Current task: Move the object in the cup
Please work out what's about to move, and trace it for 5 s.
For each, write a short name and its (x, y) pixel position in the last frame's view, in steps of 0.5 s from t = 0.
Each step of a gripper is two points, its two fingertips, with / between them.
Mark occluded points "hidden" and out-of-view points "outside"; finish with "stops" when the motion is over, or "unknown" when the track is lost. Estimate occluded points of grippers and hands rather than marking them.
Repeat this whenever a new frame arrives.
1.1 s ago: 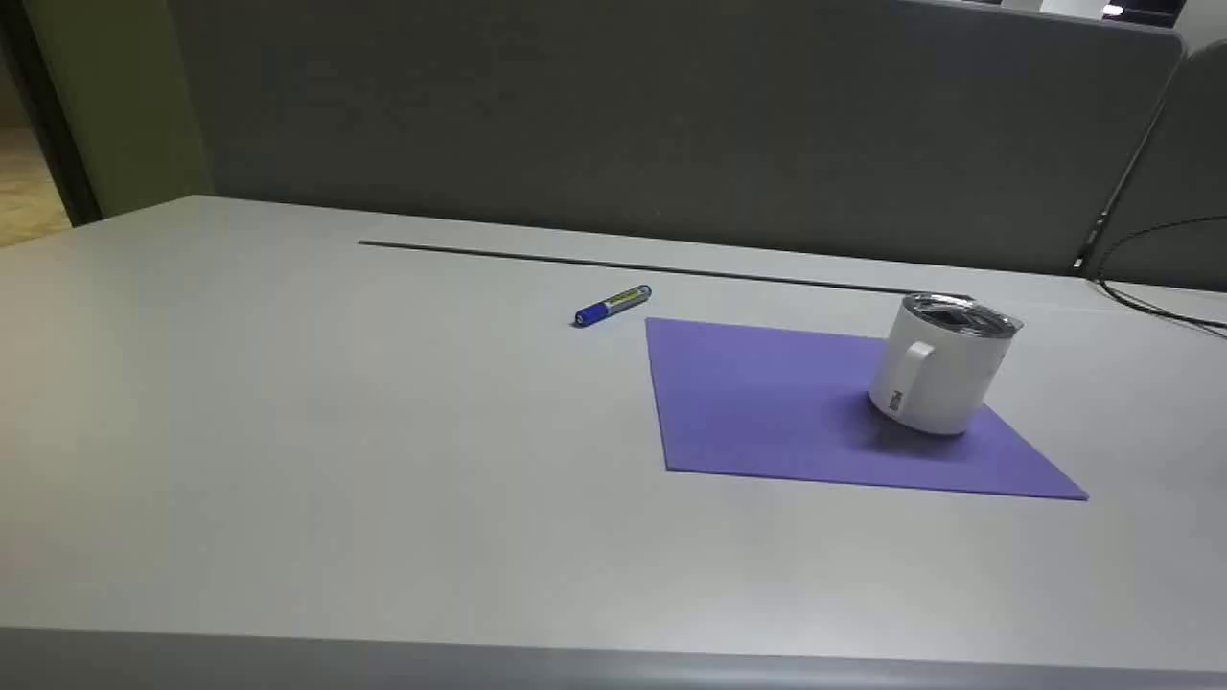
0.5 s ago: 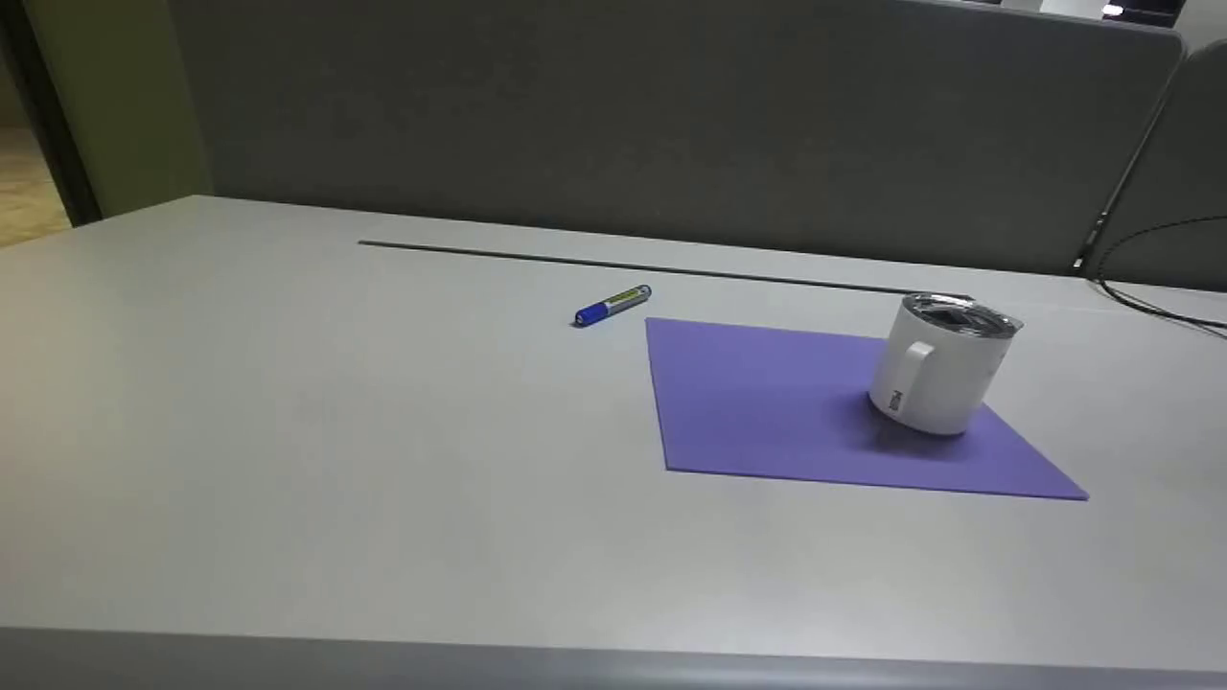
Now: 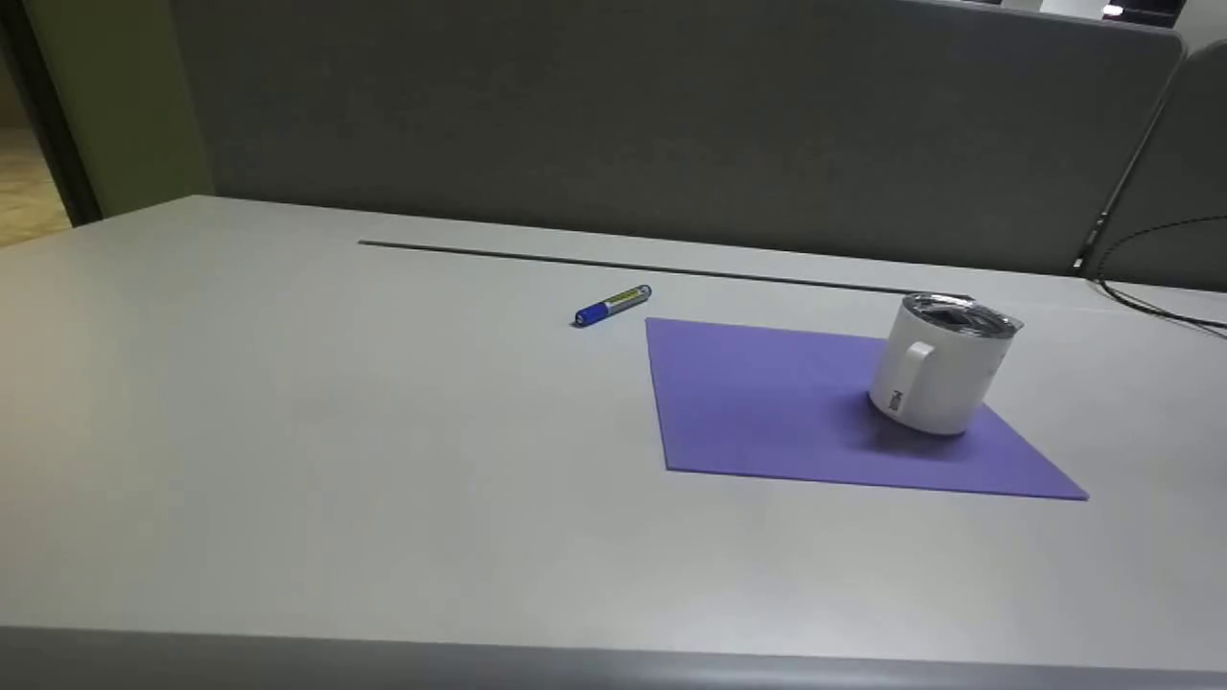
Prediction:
black robot gripper: outside outside (999, 155)/(1018, 155) (1000, 154)/(1018, 154) (1001, 153)/(1018, 153) (1025, 195)/(1041, 195) (1049, 236)/(1064, 238) (995, 286)/(1009, 288) (967, 314)/(980, 316) (954, 321)/(968, 323) (944, 320)/(957, 322)

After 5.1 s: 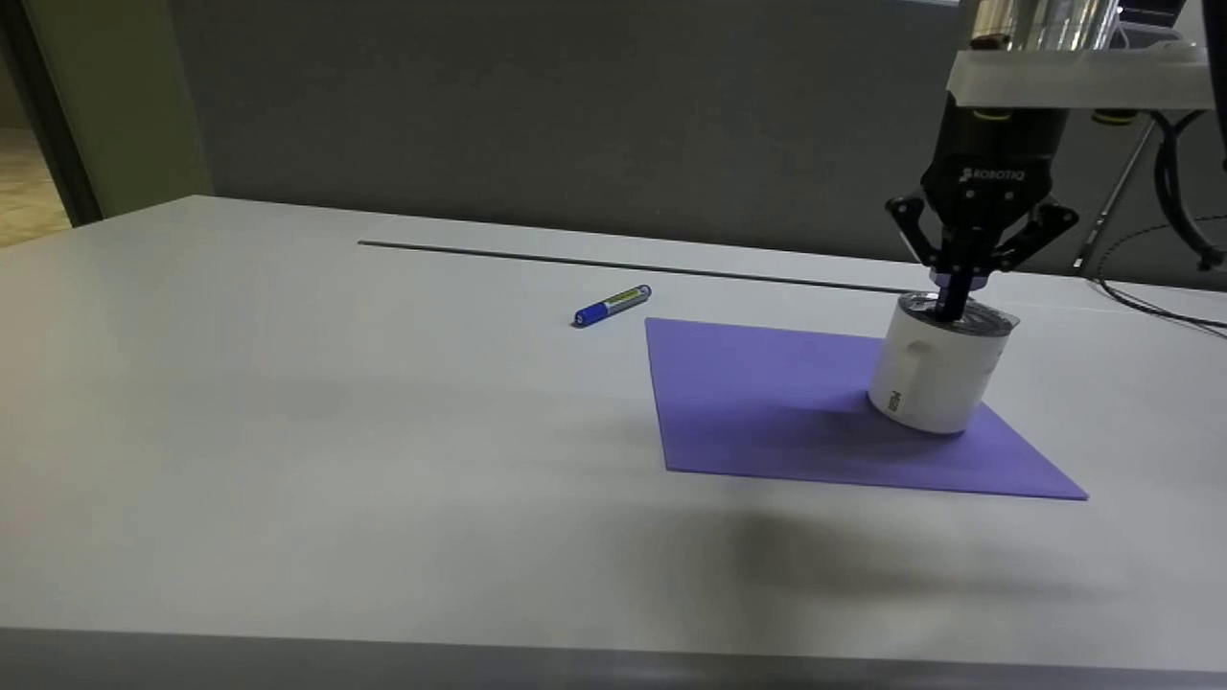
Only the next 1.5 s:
black robot gripper: (941, 320)/(955, 322) (947, 307)/(960, 309) (976, 248)/(999, 250) (1022, 166)/(1097, 167)

